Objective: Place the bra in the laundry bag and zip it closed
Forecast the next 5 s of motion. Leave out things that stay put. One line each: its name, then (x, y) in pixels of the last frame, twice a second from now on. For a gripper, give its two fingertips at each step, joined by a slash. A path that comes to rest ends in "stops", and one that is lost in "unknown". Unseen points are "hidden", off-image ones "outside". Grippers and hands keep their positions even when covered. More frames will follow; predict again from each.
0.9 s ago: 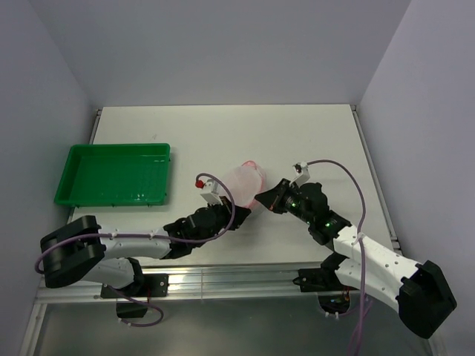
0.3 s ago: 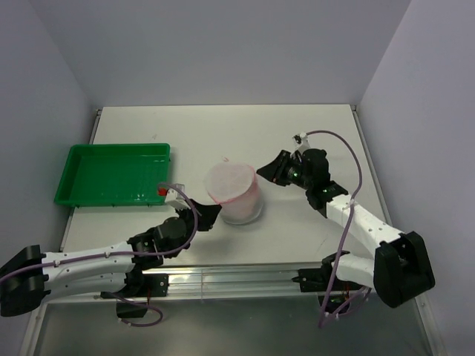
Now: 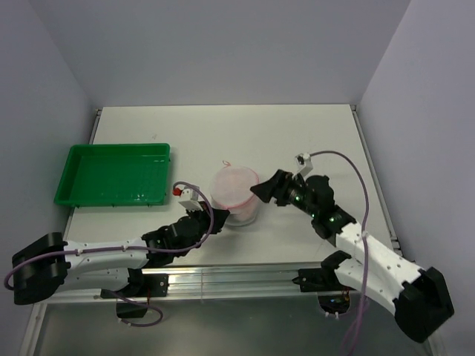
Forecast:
pink-trimmed mesh laundry bag: (235, 196) (235, 197) (238, 198) (224, 196) (220, 195) (225, 196) (224, 197) (222, 199) (222, 199) (228, 190) (236, 190)
robot's left gripper: (228, 210)/(228, 210) (243, 214)/(243, 214) (226, 211)/(226, 211) (222, 212)/(222, 212) (238, 211)/(238, 211) (239, 213)/(239, 213) (214, 210)/(214, 210) (236, 210)/(236, 210) (238, 214)/(238, 214) (226, 214)/(226, 214) (200, 194)/(219, 194)
robot's right gripper: (252, 187)/(265, 189) (249, 200)/(252, 201) (261, 180)/(261, 180) (250, 169)/(262, 171) (242, 197)/(253, 199) (239, 195)/(239, 195) (243, 174)/(243, 174) (237, 196)/(250, 197) (240, 197)/(240, 197) (247, 184)/(247, 184) (253, 178)/(271, 180)

